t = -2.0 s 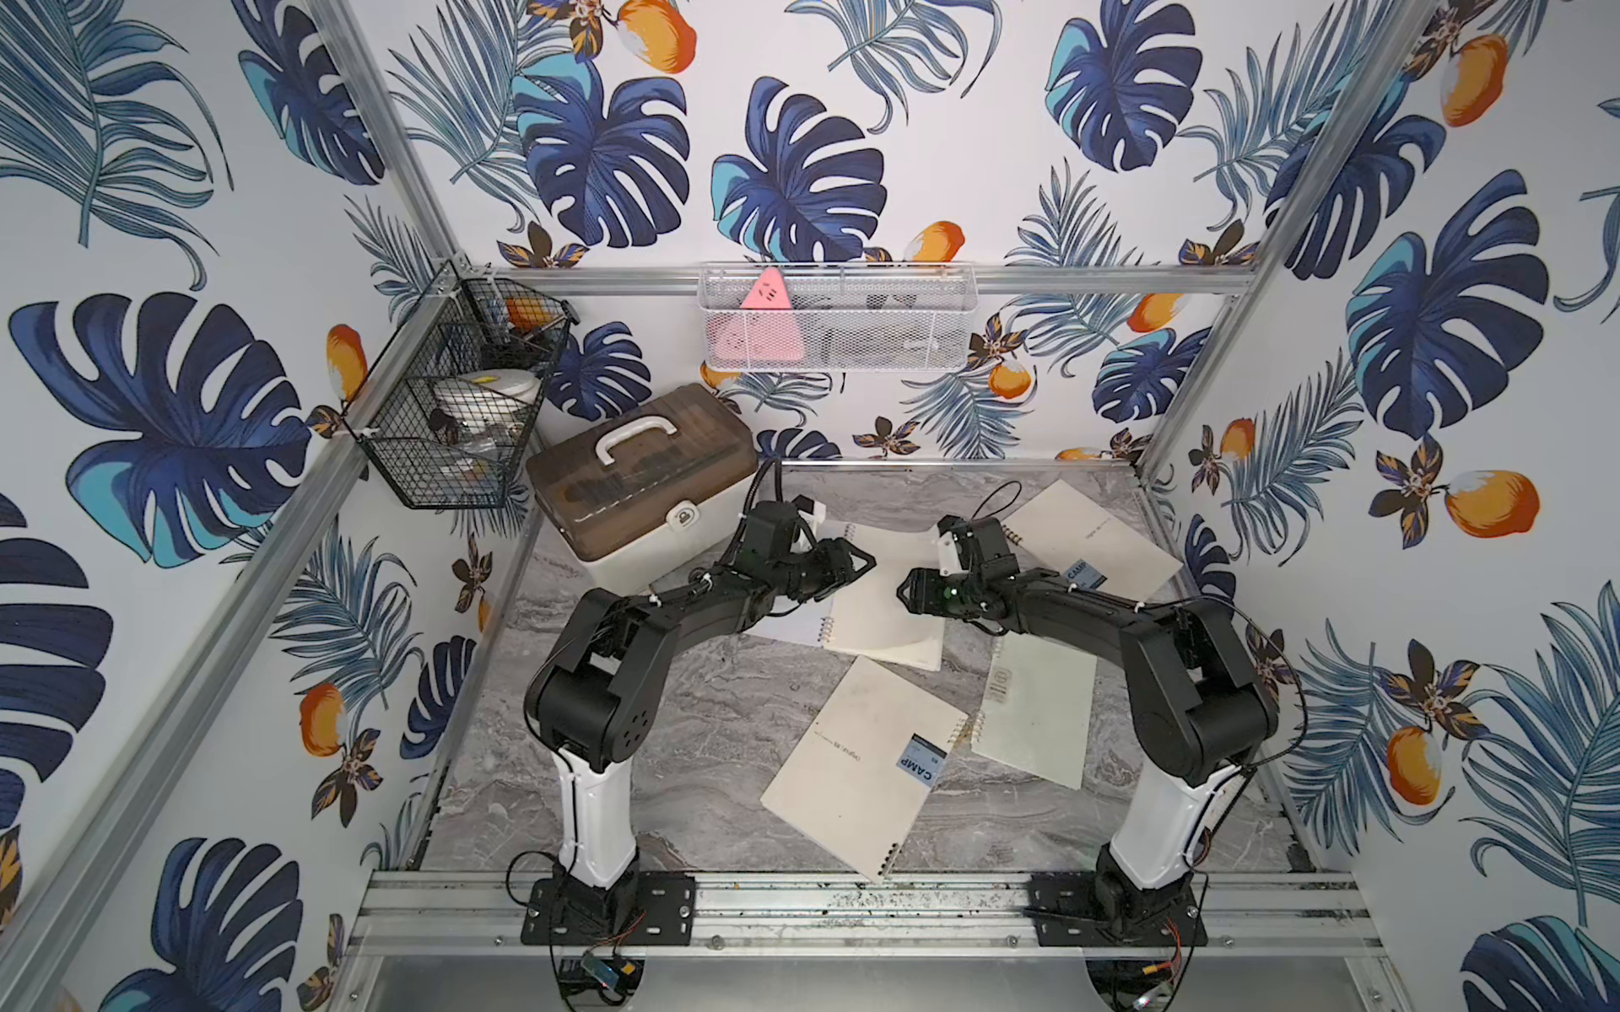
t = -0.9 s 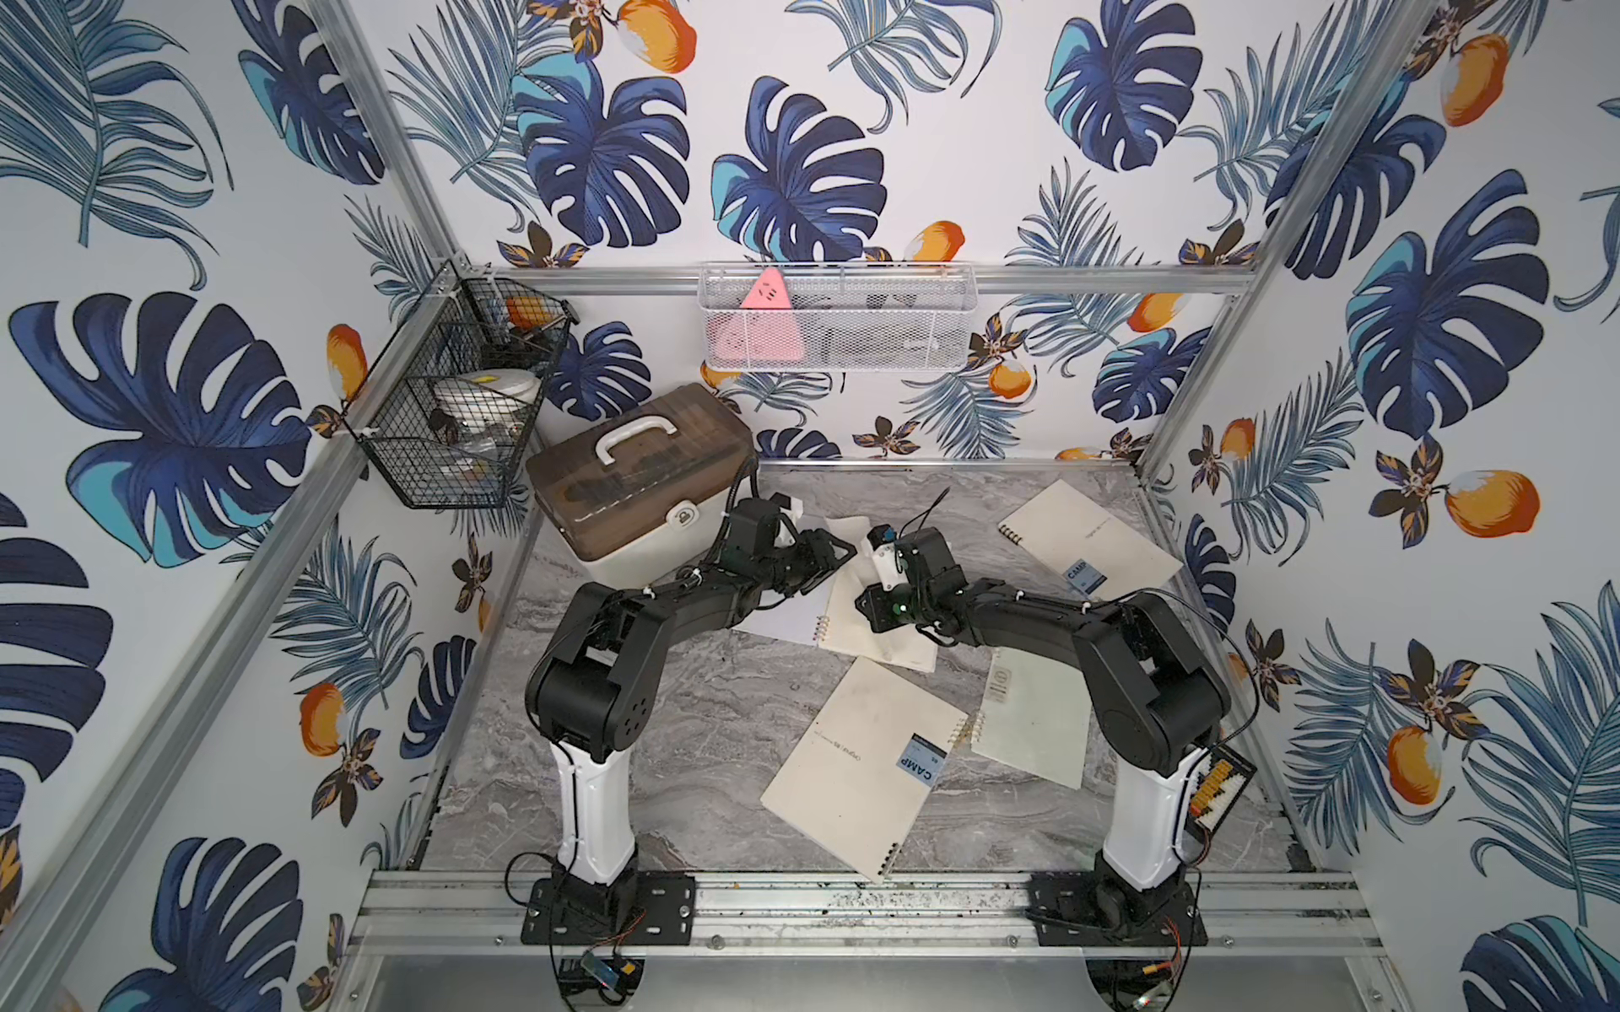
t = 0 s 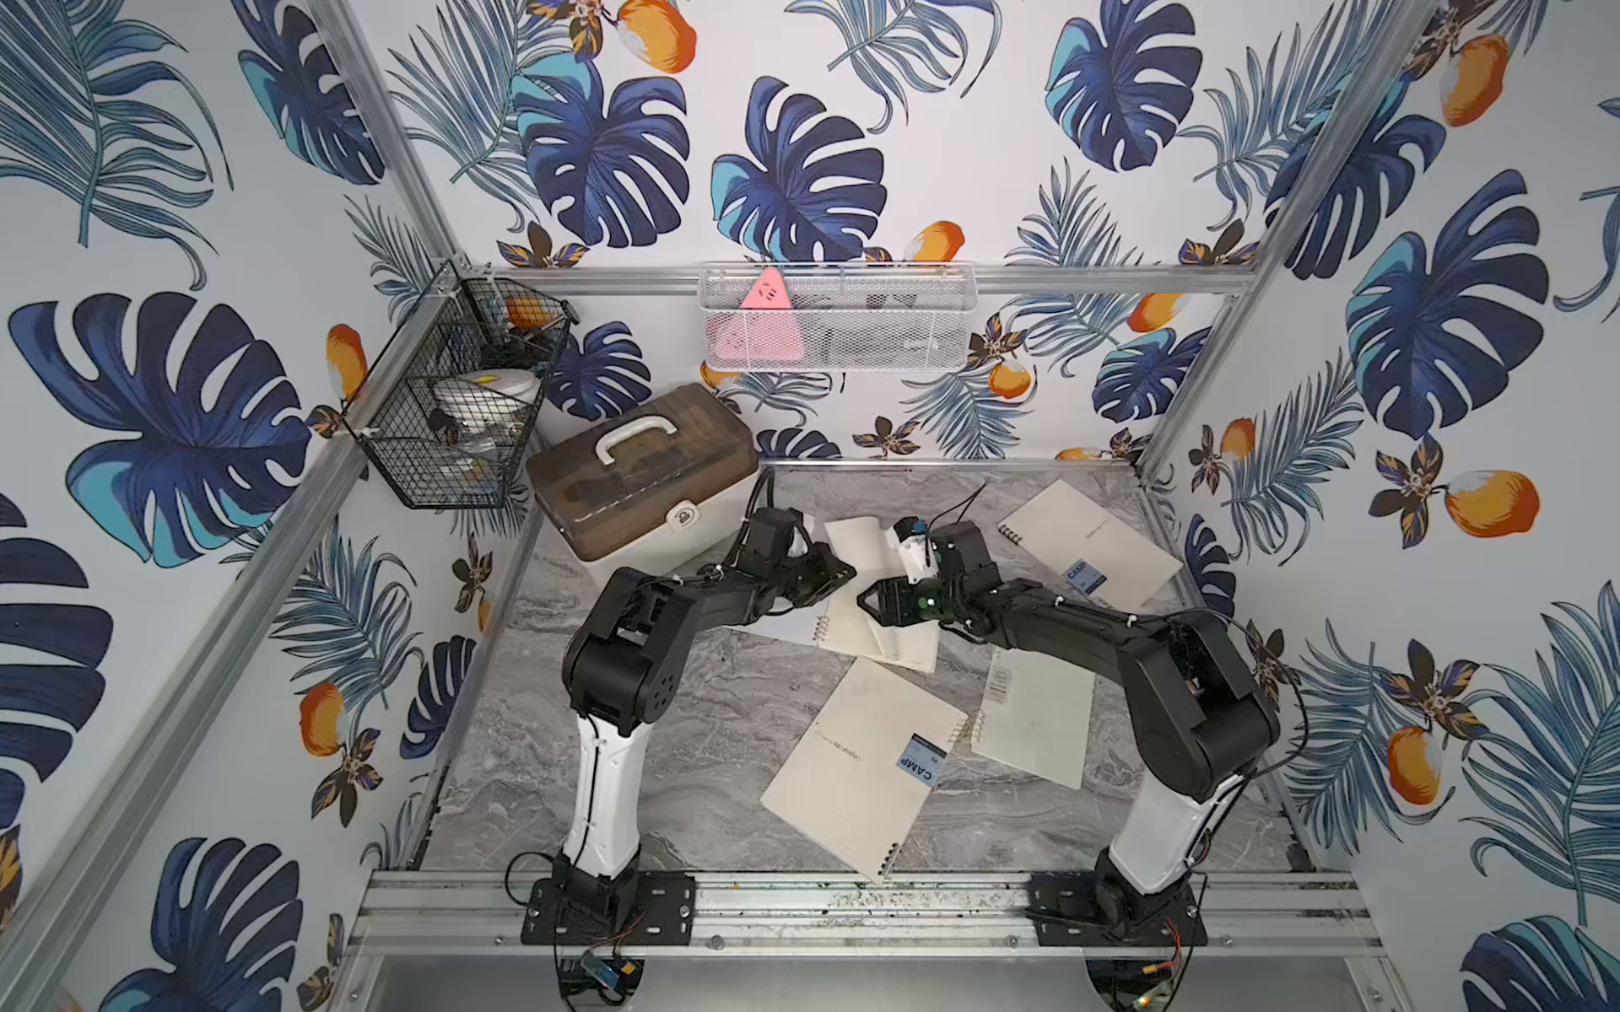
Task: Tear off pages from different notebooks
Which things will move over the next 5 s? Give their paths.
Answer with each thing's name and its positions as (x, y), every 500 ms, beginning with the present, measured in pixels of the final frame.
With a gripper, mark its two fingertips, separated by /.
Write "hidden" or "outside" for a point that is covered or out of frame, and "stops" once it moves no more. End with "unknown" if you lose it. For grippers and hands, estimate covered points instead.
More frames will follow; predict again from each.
robot's right gripper: (859, 600)/(889, 595) (868, 605)/(895, 601) (877, 610)/(900, 605) (887, 609)/(899, 607) (887, 613)/(899, 610) (887, 615)/(897, 613) (888, 614)/(897, 612) (889, 613)/(897, 612) (884, 610)/(905, 607) (896, 585)/(934, 582) (879, 609)/(912, 605)

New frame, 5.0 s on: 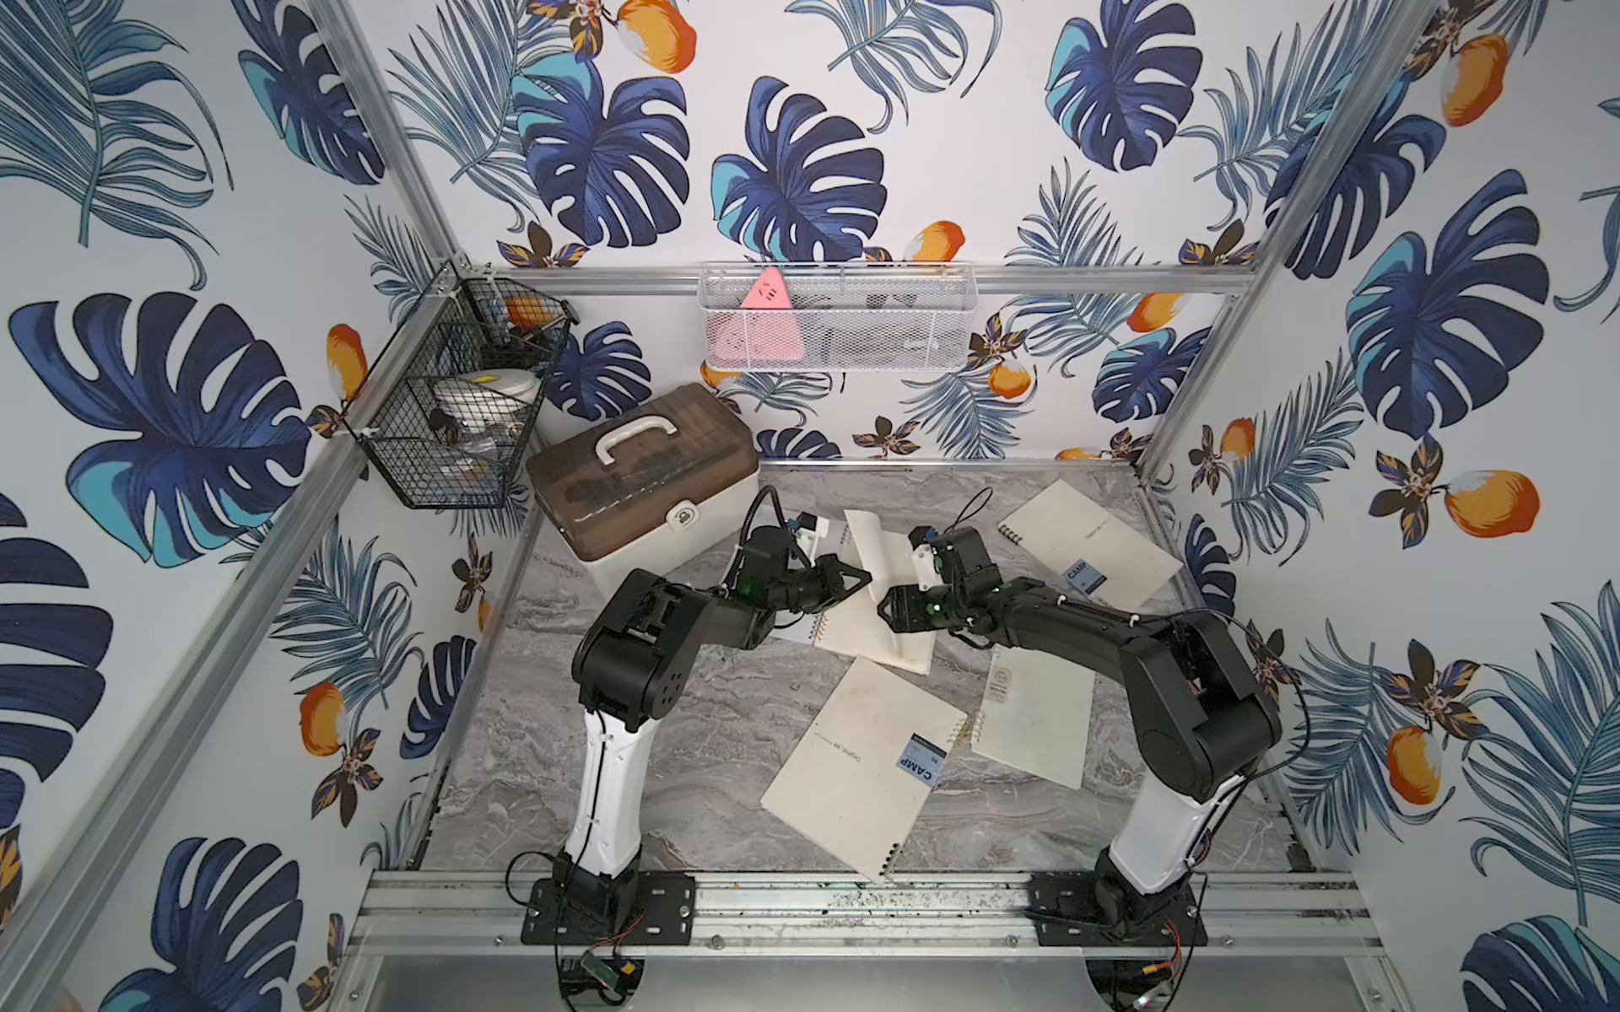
robot's right gripper: (879, 610)/(911, 606) (887, 612)/(910, 609) (895, 615)/(910, 614) (897, 618)/(912, 617) (895, 618)/(909, 617) (894, 618)/(907, 617) (893, 618)/(907, 617) (893, 618)/(906, 616) (893, 618)/(906, 617) (885, 615)/(912, 612) (868, 576)/(910, 570)

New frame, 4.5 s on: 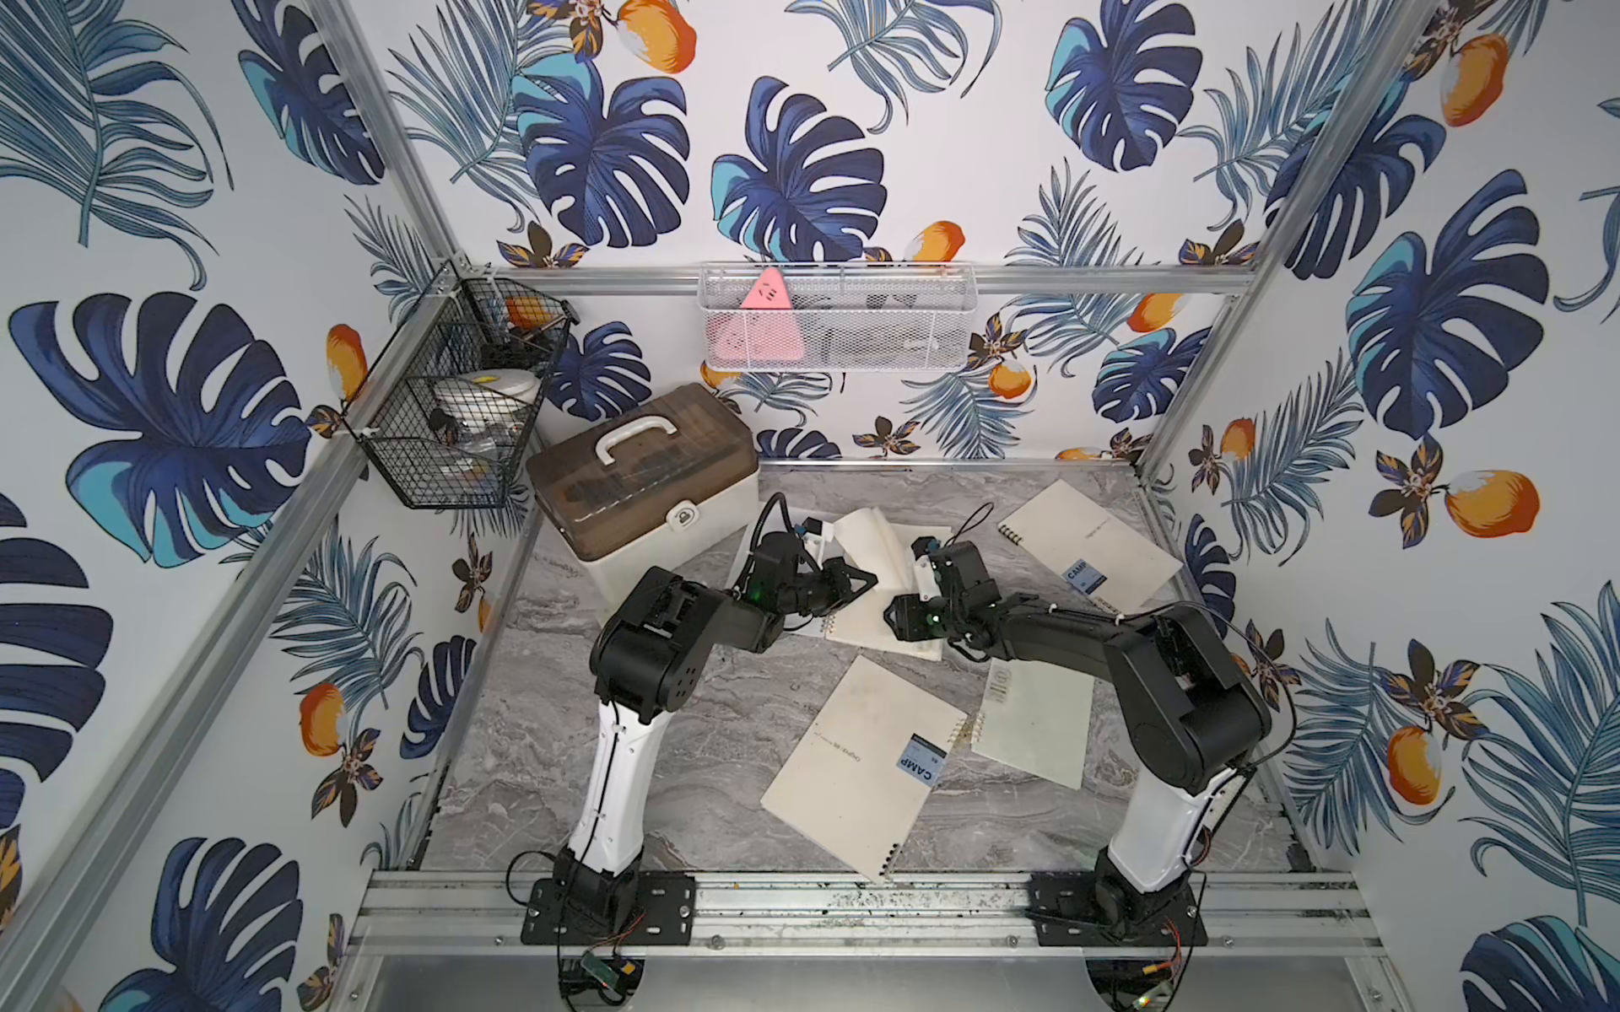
cream spiral notebook with grey-green label: (853, 584) (847, 582) (842, 580) (840, 579) (867, 580) (895, 591) (897, 593) (887, 597) stops
blank cream notebook page: (873, 579) (880, 582) (887, 584) (891, 582) (915, 571) (930, 562) (926, 554) (916, 560) (908, 570) (906, 584) (905, 599)
robot's left gripper: (875, 579)/(877, 579) (864, 560)/(865, 559) (846, 557)/(870, 542) (756, 570)/(795, 543) (736, 581)/(778, 554) (757, 556)/(796, 532) (748, 600)/(785, 567) (809, 661)/(841, 619) (810, 654)/(837, 615) (784, 622)/(801, 593) (797, 578)/(813, 555)
robot's right gripper: (885, 615)/(912, 612) (868, 576)/(910, 570) (879, 583)/(914, 581) (917, 575)/(918, 575) (926, 543)/(927, 543) (917, 536)/(918, 536) (910, 512)/(911, 511) (903, 510)/(904, 510) (899, 531)/(899, 531) (897, 565)/(898, 564) (897, 573)/(897, 573)

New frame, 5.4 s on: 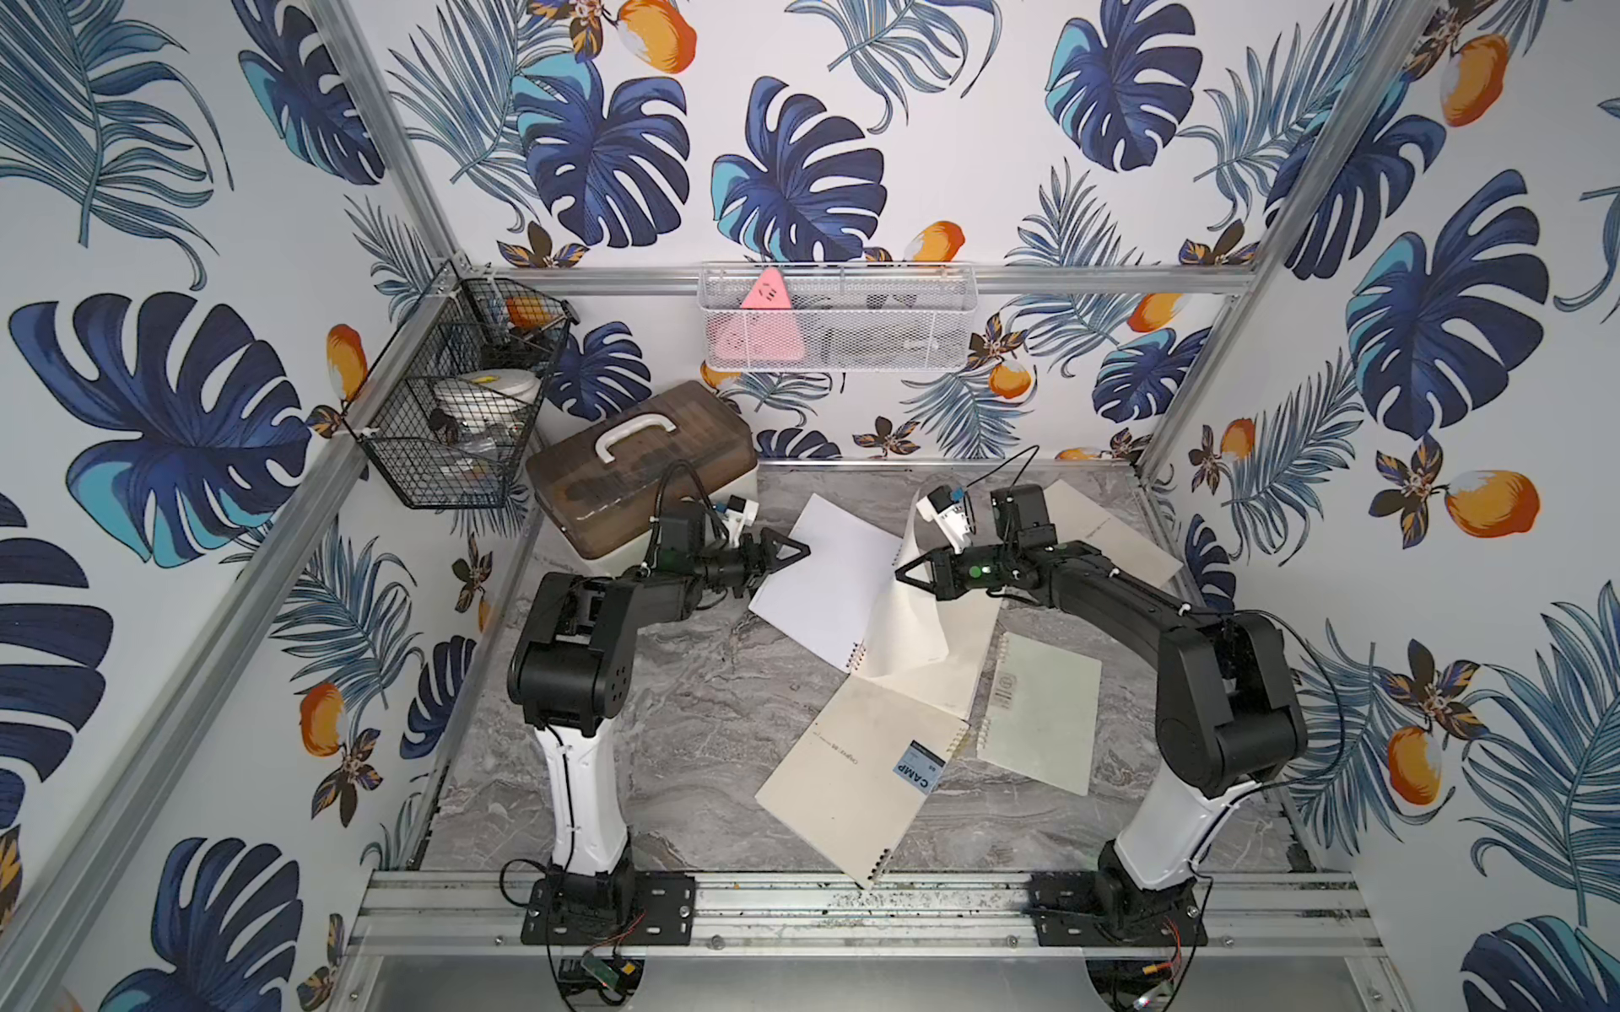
cream spiral notebook with grey-green label: (881, 610) (878, 611) (863, 617) (879, 617) (871, 616) (865, 617) (863, 623) (865, 624) (866, 626) (860, 614) (845, 589)
blank cream notebook page: (904, 607) (904, 607) (906, 605) (920, 626) (913, 619) (910, 618) (908, 625) (890, 627) (868, 644) (847, 662) (831, 674)
robot's left gripper: (793, 571)/(808, 551) (810, 567)/(828, 553) (806, 568)/(811, 565) (804, 556)/(825, 543) (814, 553)/(816, 552) (783, 578)/(785, 576) (790, 557)/(806, 548) (781, 564)/(783, 563) (767, 580)/(768, 578) (755, 590)/(756, 588) (745, 577)/(746, 575)
robot's right gripper: (896, 575)/(897, 575) (894, 578)/(894, 578) (901, 580)/(912, 578) (923, 583)/(930, 584) (923, 585)/(927, 586) (916, 566)/(930, 569) (927, 575)/(930, 576) (863, 569)/(864, 568) (831, 650)/(831, 649) (831, 686)/(832, 685) (837, 711)/(838, 710)

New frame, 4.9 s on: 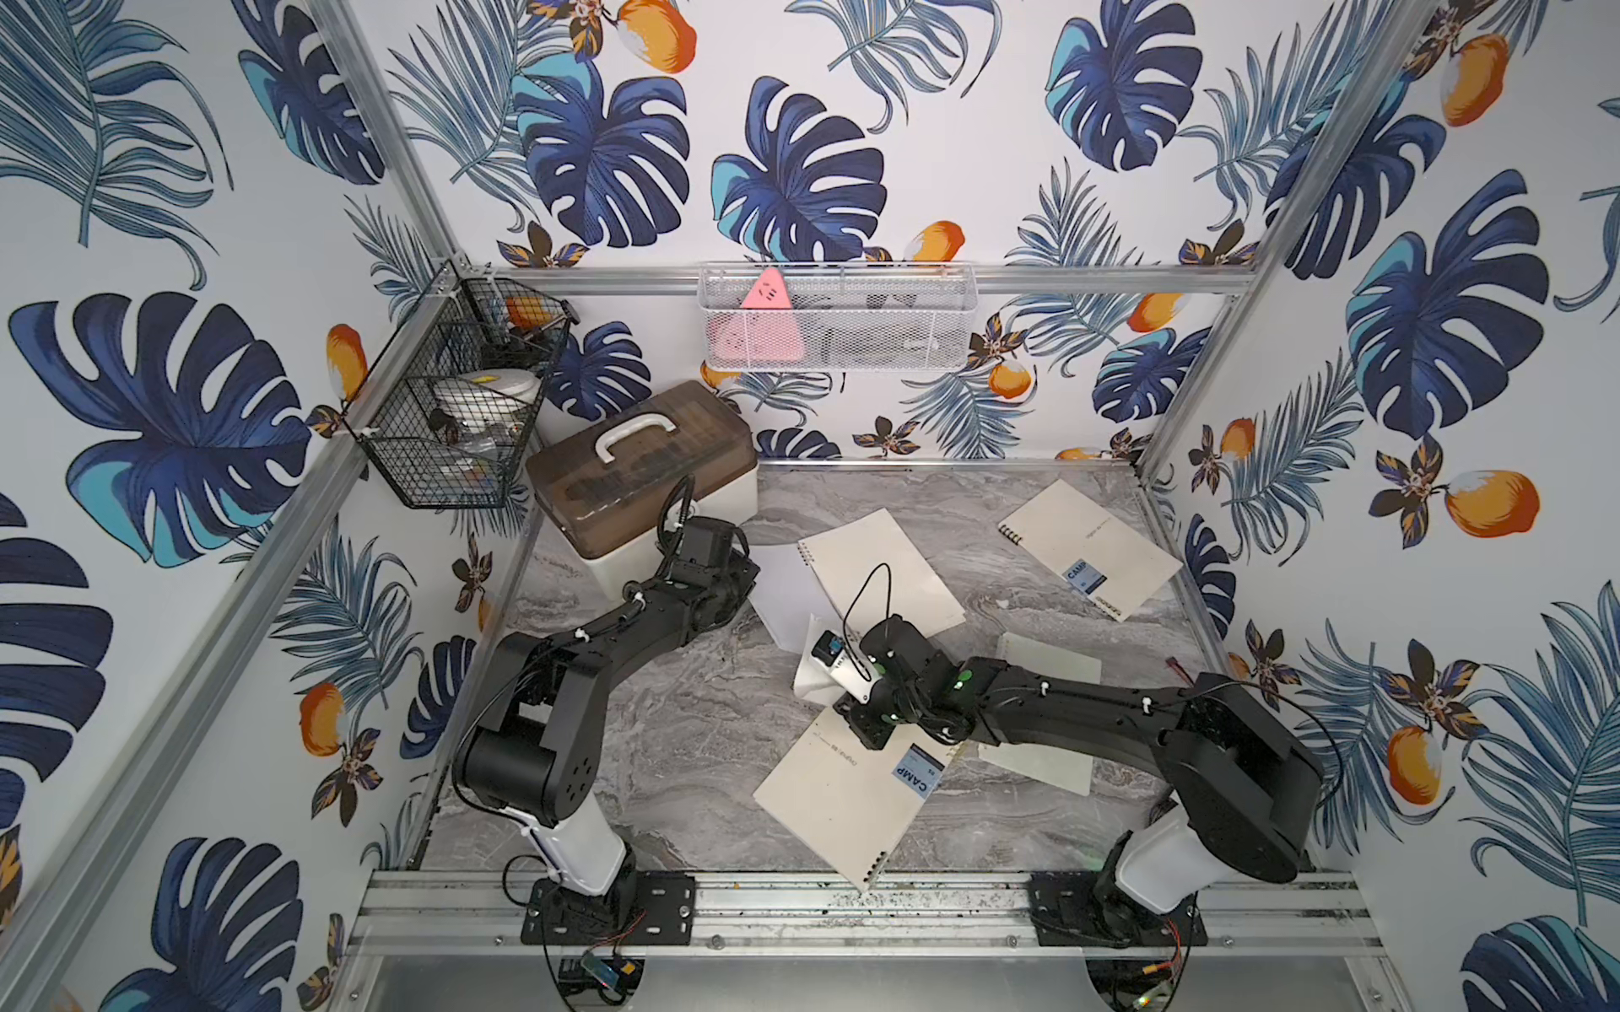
cream spiral notebook with grey-green label: (845, 589) (845, 589) (865, 581) (864, 576) (863, 572) (884, 579) (899, 585) (885, 587) stops
blank cream notebook page: (833, 670) (824, 689) (897, 664) (917, 642) (937, 620) (964, 620) (988, 619) (988, 611) (976, 604) (930, 596) (865, 596)
robot's left gripper: (745, 577)/(746, 575) (750, 565)/(751, 563) (819, 518)/(821, 517) (822, 529)/(825, 527) (798, 507)/(800, 506) (849, 521)/(877, 512) (886, 545)/(935, 527) (831, 528)/(880, 507) (889, 550)/(937, 532) (822, 563)/(857, 553) (806, 577)/(818, 575)
robot's right gripper: (836, 708)/(837, 707) (833, 711)/(833, 710) (911, 609)/(912, 608) (938, 596)/(939, 596) (941, 581)/(941, 581) (965, 587)/(966, 587) (1004, 574)/(1004, 574) (997, 572)/(998, 572) (1009, 564)/(1010, 564) (932, 558)/(933, 559) (873, 568)/(873, 568)

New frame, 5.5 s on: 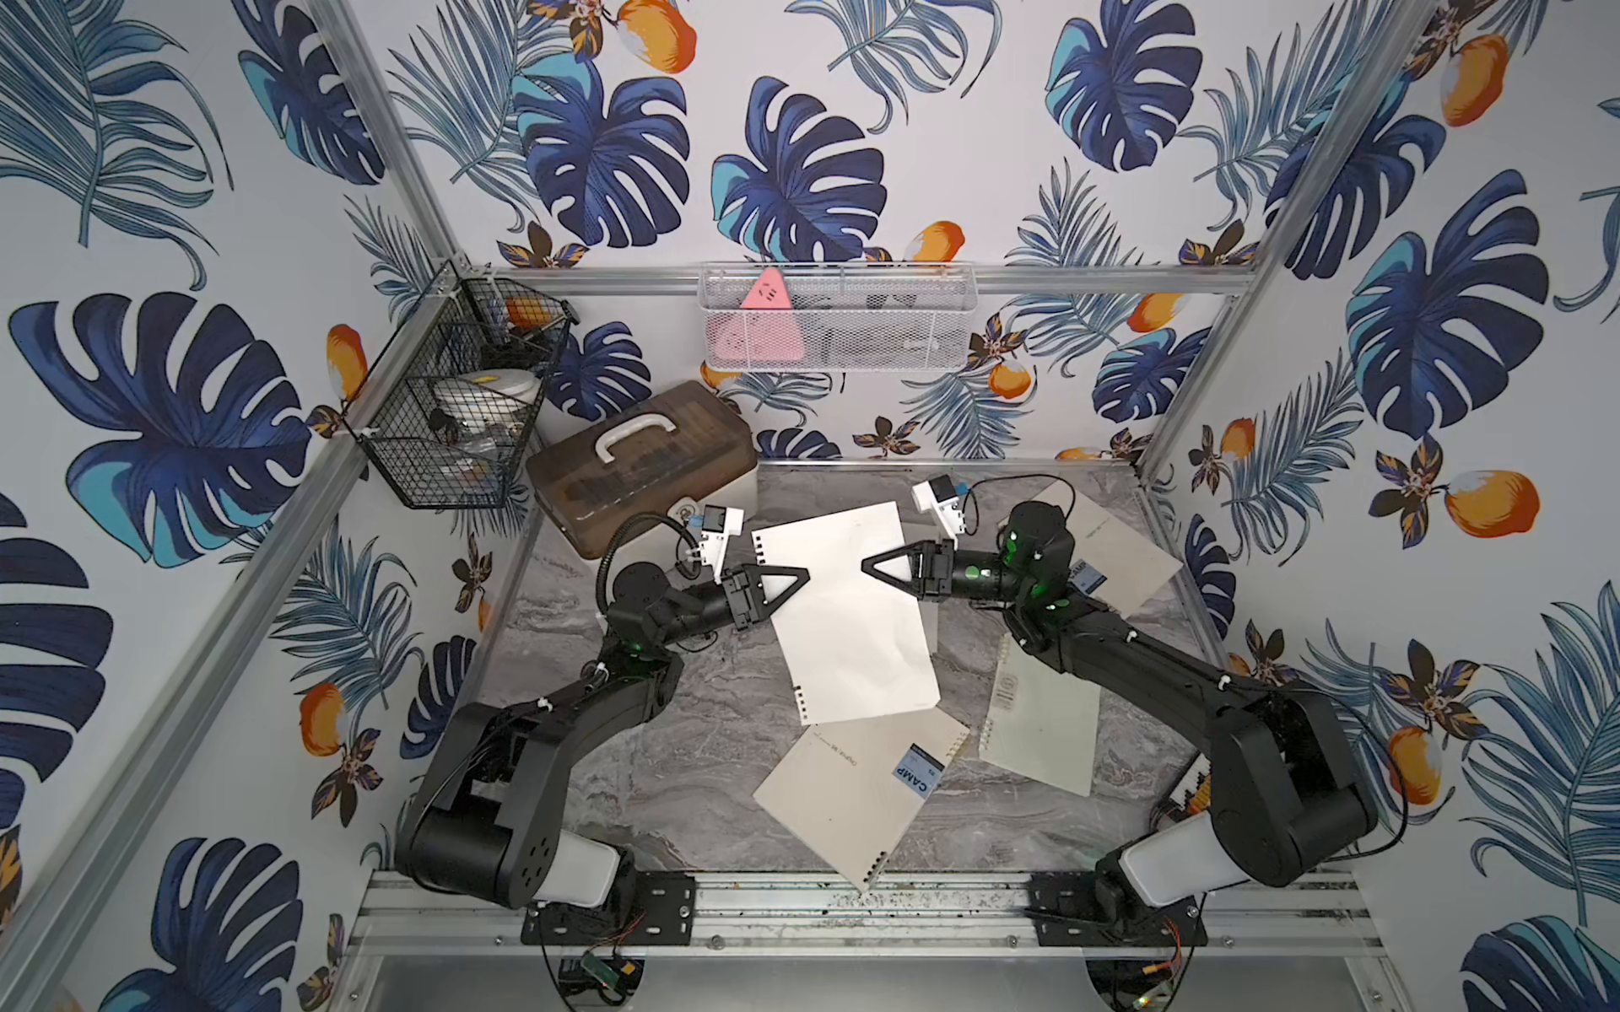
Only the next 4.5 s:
cream spiral notebook with grey-green label: (878, 587) (878, 587) (878, 587) (859, 562) (853, 554) (847, 546) (837, 534) (828, 521) stops
blank cream notebook page: (848, 612) (714, 625) (648, 706) stops
beige spiral notebook with blue label: (861, 772) (861, 772) (861, 772) (861, 772) (861, 772) (861, 772) (861, 772) (861, 772) (861, 772) (848, 739)
robot's left gripper: (805, 574)/(807, 575) (667, 617)/(669, 615) (555, 720)/(573, 693) (517, 701)/(550, 635) (592, 654)/(630, 602) (627, 640)/(672, 597) (667, 654)/(714, 618) (662, 653)/(714, 620) (661, 664)/(714, 631) (657, 668)/(710, 635)
robot's right gripper: (863, 565)/(863, 565) (880, 583)/(921, 592) (897, 647)/(937, 646) (883, 613)/(918, 613) (895, 577)/(933, 578) (873, 616)/(900, 616) (849, 609)/(879, 605) (874, 812)/(884, 752) (906, 871)/(878, 810) (835, 825)/(823, 760)

